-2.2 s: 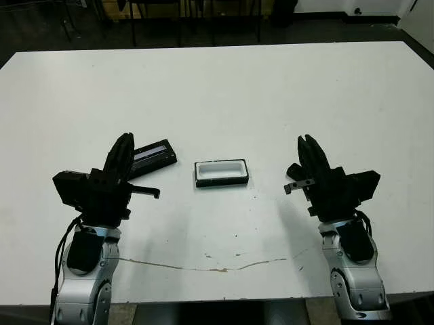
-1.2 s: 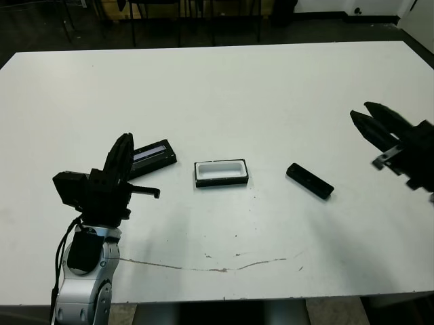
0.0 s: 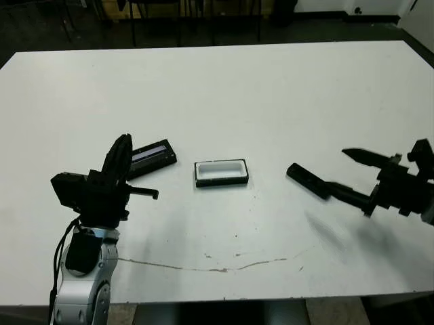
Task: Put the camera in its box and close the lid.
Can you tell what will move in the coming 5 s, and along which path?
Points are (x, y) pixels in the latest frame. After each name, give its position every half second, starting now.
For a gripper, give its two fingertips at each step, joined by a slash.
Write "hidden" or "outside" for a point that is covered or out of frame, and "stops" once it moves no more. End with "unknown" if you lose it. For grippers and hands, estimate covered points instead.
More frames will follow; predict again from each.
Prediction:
slim black camera: (310, 181) (310, 181) (310, 181) (310, 181) (310, 181) (310, 181) (309, 173) (285, 142) (249, 117) (232, 149) (230, 160)
left gripper: (123, 135)/(129, 134) (124, 135)/(130, 134) (123, 135)/(129, 134) (124, 135)/(129, 135) (125, 136)/(130, 135) (125, 136)/(130, 135) (125, 136)/(131, 135) (128, 137)/(133, 137) (131, 139)/(136, 138) stops
right gripper: (319, 184)/(341, 150) (309, 190)/(331, 157) (307, 196)/(331, 165) (306, 200)/(328, 173) (306, 201)/(325, 182) (312, 195)/(323, 184) (314, 186)/(324, 176) (294, 156)/(302, 142) (263, 129)/(266, 111) (248, 154)/(246, 138) (245, 164)/(243, 148)

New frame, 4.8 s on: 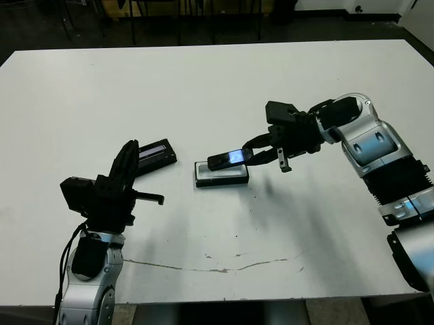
slim black camera: (230, 160) (231, 160) (225, 166) (221, 168) stops
left gripper: (132, 140)/(137, 140) (132, 141)/(138, 141) (133, 142)/(138, 142) (133, 142)/(138, 142) (134, 143)/(139, 143) (133, 144)/(138, 144) (125, 140)/(130, 140) (94, 83)/(108, 91) (133, 103)/(150, 130) (143, 117)/(161, 149) (138, 130)/(155, 161)
right gripper: (245, 163)/(243, 147) (245, 165)/(243, 149) (239, 170)/(237, 154) (235, 172)/(233, 157) (234, 173)/(231, 158) (241, 148)/(242, 118) (260, 109)/(292, 69) (292, 133)/(312, 116) (298, 133)/(306, 127) (300, 135)/(304, 130) (300, 138)/(304, 132)

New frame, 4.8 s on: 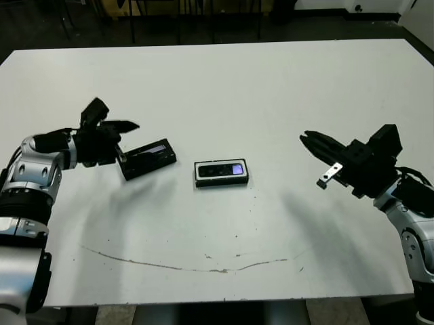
black box lid: (146, 160) (146, 160) (146, 160) (146, 160) (146, 159) (144, 158) (148, 157) (166, 154) (184, 151) (193, 156) (198, 163)
left gripper: (140, 127)/(157, 156) (135, 135)/(152, 167) (136, 139)/(153, 171) (137, 141)/(154, 172) (136, 142)/(152, 170) (134, 147)/(147, 170) (137, 149)/(147, 170) (154, 147)/(165, 169) (170, 145)/(182, 167) (180, 150)/(189, 172) (184, 157)/(193, 177)
right gripper: (300, 137)/(304, 131) (300, 139)/(304, 134) (298, 142)/(303, 137) (297, 144)/(302, 139) (297, 144)/(302, 140) (297, 145)/(302, 140) (296, 145)/(301, 140) (295, 147)/(299, 142) (293, 149)/(297, 144) stops

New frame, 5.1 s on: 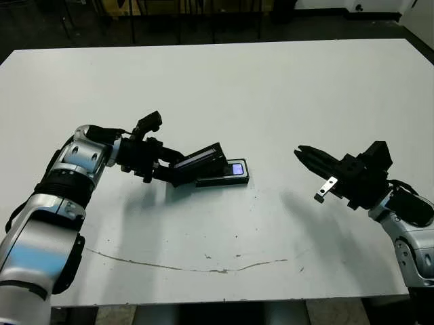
black box lid: (199, 164) (204, 164) (208, 164) (214, 164) (222, 166) (226, 169) (227, 171) (229, 173) (225, 173) (222, 172) (220, 172)
left gripper: (185, 158)/(194, 178) (190, 158)/(199, 178) (195, 157)/(203, 178) (200, 157)/(208, 178) (209, 159)/(215, 181) (214, 161)/(218, 185) (216, 163)/(220, 187) (218, 164)/(221, 188) (220, 160)/(226, 187) (215, 157)/(221, 190) (189, 157)/(194, 198)

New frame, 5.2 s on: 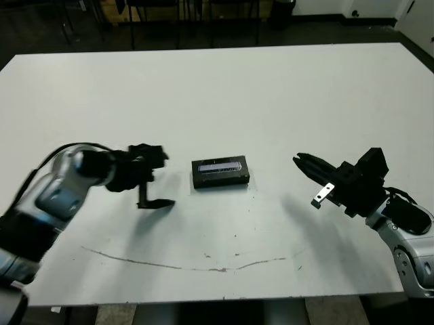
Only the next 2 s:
left gripper: (169, 158)/(175, 202) (145, 109)/(176, 134) (195, 107)/(214, 115) (226, 143)/(232, 146) (232, 159)/(236, 161)

